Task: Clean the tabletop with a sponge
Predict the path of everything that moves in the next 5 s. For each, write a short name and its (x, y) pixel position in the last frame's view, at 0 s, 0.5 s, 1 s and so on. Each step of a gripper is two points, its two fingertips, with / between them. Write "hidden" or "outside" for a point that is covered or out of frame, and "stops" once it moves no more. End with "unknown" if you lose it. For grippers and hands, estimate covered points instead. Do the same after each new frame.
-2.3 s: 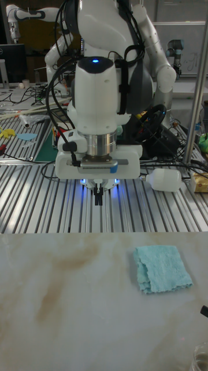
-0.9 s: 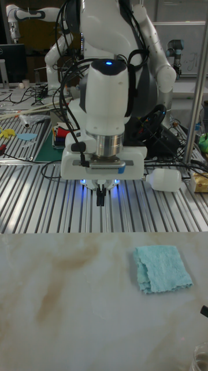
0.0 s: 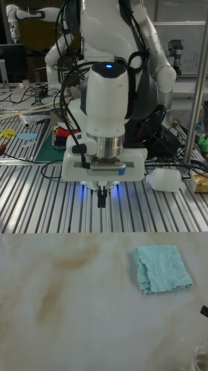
robot gripper: (99, 207)/(104, 207) (100, 210)/(104, 210) (101, 213)/(105, 213) (101, 216)/(106, 216) (102, 219)/(106, 219) (102, 221)/(106, 221) (103, 224)/(107, 224) (104, 226)/(108, 226) stops

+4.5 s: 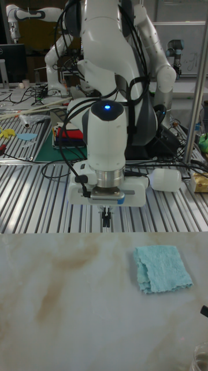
robot gripper: (104, 227)/(108, 227) (105, 227)/(109, 227) (107, 227)/(111, 227) (112, 229)/(116, 229) (117, 230)/(122, 230) (122, 233)/(126, 233) (128, 237)/(132, 237) (134, 242)/(138, 242) (142, 247)/(146, 247) (150, 252)/(154, 252) (152, 253)/(156, 253)

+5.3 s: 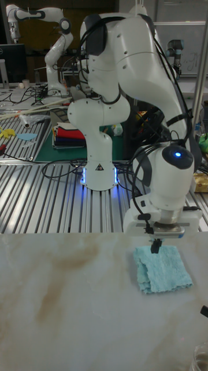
robot gripper: (153, 253)/(157, 253) (156, 255)/(160, 255) (159, 258)/(163, 258) (162, 260)/(166, 261) (162, 262)/(166, 262) (161, 264)/(165, 264) (160, 264)/(165, 265) (160, 264)/(166, 264) (158, 263)/(169, 264) (153, 263)/(174, 264) (148, 263)/(178, 264)

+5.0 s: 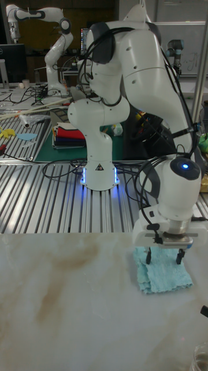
light blue cleaning cloth: (161, 269) (161, 270) (161, 270) (161, 270) (161, 270) (161, 270) (161, 270) (161, 270) (161, 270) (157, 264) (152, 252)
robot gripper: (148, 263)/(178, 264) (148, 267)/(178, 267) (148, 267)/(178, 267) (148, 268)/(178, 268) (149, 268)/(177, 268) (152, 268)/(175, 268) (154, 268)/(173, 268) (156, 268)/(171, 268) (159, 268)/(169, 269) (156, 261)/(165, 262) (150, 249)/(159, 250)

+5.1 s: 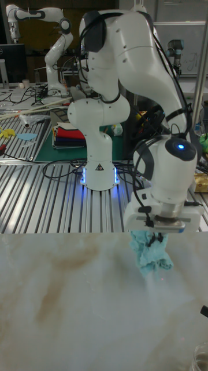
light blue cleaning cloth: (150, 250) (136, 248) (117, 246) (112, 244) (107, 241) (102, 240) (97, 244) (91, 250) (86, 258) (80, 265) (81, 270)
robot gripper: (149, 247)/(158, 248) (134, 245)/(143, 246) (116, 242)/(124, 243) (111, 239)/(119, 240) (106, 236)/(114, 238) (101, 234)/(109, 236) (96, 238)/(104, 241) (90, 244)/(98, 247) (85, 252)/(93, 255) (79, 260)/(87, 263) (80, 265)/(88, 269)

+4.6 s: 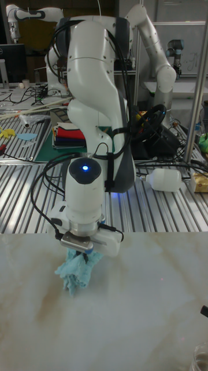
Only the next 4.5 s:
light blue cleaning cloth: (79, 267) (81, 271) (83, 275) (86, 279) (87, 283) (89, 288) (92, 293) (93, 297) (95, 298) (97, 297)
robot gripper: (78, 261)/(86, 265) (81, 266)/(89, 270) (84, 271)/(92, 274) (87, 275)/(95, 279) (89, 279)/(97, 283) (91, 283)/(99, 287) (93, 289)/(101, 292) (94, 292)/(103, 295) (96, 293)/(104, 296) (98, 292)/(107, 296)

